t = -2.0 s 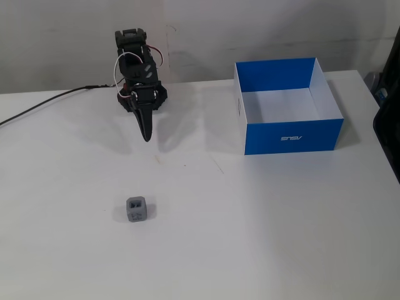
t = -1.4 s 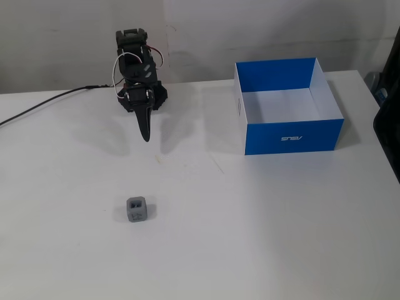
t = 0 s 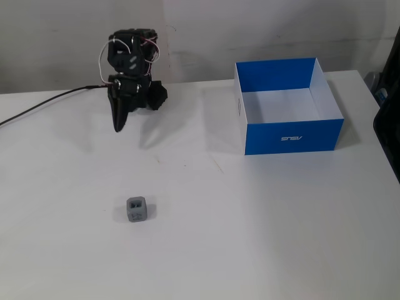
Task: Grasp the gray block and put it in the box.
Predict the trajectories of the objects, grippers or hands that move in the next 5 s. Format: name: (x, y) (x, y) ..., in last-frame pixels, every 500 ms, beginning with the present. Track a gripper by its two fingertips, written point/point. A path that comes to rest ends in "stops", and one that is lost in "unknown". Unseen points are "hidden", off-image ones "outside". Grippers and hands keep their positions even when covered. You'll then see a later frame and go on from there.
black robot gripper: (117, 131)/(118, 131) (114, 132)/(127, 133) (112, 134)/(136, 135) (116, 145)/(148, 147) (111, 160)/(148, 162) (107, 175)/(146, 177) (117, 184)/(155, 186) (116, 200)/(152, 202) (117, 207)/(150, 211) (122, 209)/(150, 213) (124, 209)/(147, 214)

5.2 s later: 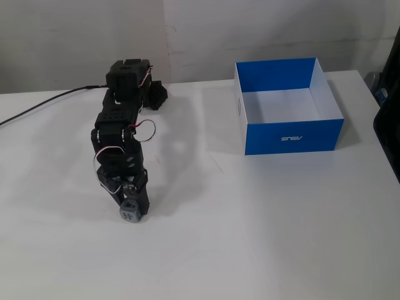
gray block: (131, 211) (123, 199) (126, 173) (150, 138) (182, 112) (211, 99) (232, 93) (252, 85) (267, 77) (263, 85) (258, 93)
black robot gripper: (123, 209)/(145, 214) (115, 196)/(136, 203) (119, 171)/(140, 178) (142, 137)/(164, 142) (172, 111)/(195, 115) (201, 99)/(225, 103) (222, 93)/(245, 95) (242, 87)/(264, 87) (256, 79)/(276, 77) (243, 86)/(257, 84) (231, 93)/(239, 92)

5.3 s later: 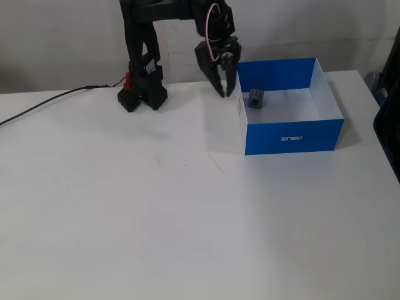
black robot gripper: (223, 97)/(228, 96) (185, 113)/(190, 113) (150, 128)/(154, 128) (140, 136)/(144, 136) (141, 143)/(143, 143) (143, 144)/(145, 144) (145, 145)/(147, 146) (146, 145)/(148, 146) (146, 143)/(148, 144) stops

